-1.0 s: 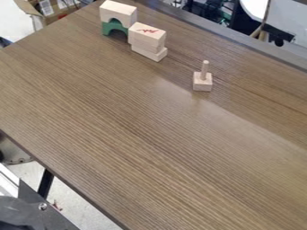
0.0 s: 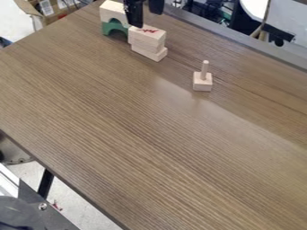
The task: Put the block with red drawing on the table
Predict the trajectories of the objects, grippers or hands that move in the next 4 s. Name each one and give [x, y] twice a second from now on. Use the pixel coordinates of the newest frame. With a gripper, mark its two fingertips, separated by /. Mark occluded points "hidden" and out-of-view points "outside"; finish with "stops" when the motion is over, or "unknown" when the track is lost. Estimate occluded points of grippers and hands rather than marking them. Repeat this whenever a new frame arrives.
wooden block with red drawing: [147, 34] [147, 34] [148, 34] [148, 33] [151, 11] [124, 15] [98, 38] [103, 58] [106, 64]
black robot gripper: [137, 26]/[156, 13] [137, 31]/[155, 18] [138, 35]/[154, 22] [140, 40]/[154, 26] [143, 23]/[157, 9] [116, 28]/[129, 13] [91, 51]/[104, 36] [96, 69]/[111, 53] [99, 62]/[118, 48]

